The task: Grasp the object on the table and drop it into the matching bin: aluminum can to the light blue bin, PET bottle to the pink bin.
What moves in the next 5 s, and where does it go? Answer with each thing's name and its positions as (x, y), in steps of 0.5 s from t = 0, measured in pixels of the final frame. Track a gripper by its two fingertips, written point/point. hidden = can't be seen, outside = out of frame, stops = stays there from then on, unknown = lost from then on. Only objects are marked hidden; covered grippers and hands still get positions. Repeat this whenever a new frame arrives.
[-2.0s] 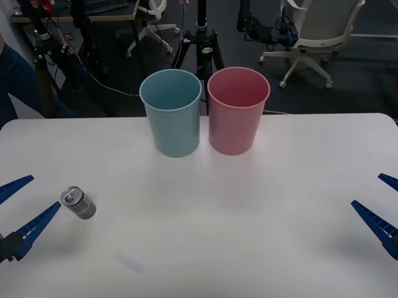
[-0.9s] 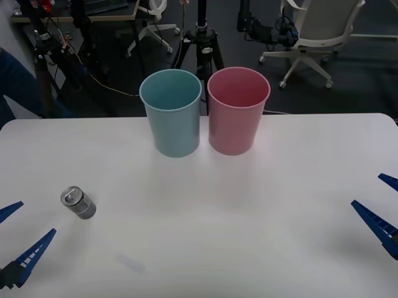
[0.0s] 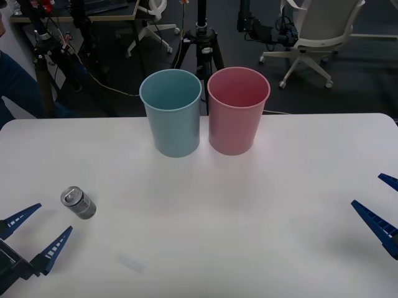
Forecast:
silver aluminum can: (78, 202) (78, 202) (78, 202) (78, 202) (77, 200) (76, 198) (71, 186) (67, 163) (70, 132) (78, 95) (107, 60)
left gripper: (40, 204)/(72, 227) (50, 195)/(81, 215) (64, 185)/(94, 201) (69, 183)/(94, 196) (74, 185)/(91, 194) (80, 187)/(87, 193) (77, 177)/(84, 182) (76, 154)/(83, 158) (80, 123)/(88, 128) (89, 85)/(97, 90) (116, 50)/(123, 55)

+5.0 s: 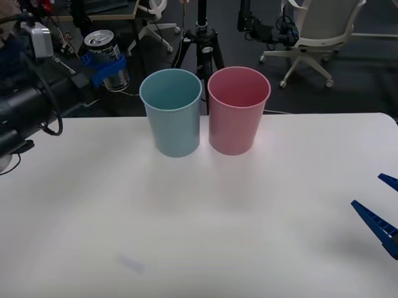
silver aluminum can: (107, 60) (141, 48) (164, 48) hidden hidden hidden hidden hidden hidden hidden hidden
left gripper: (116, 50)/(123, 55) (149, 41)/(156, 45) (170, 39)/(178, 44) (161, 37)/(187, 50) (157, 36)/(190, 50) (136, 46)/(167, 65) (111, 58)/(140, 82) (88, 78)/(115, 106) (70, 125)/(95, 155) (56, 163)/(83, 192) (38, 188)/(66, 218)

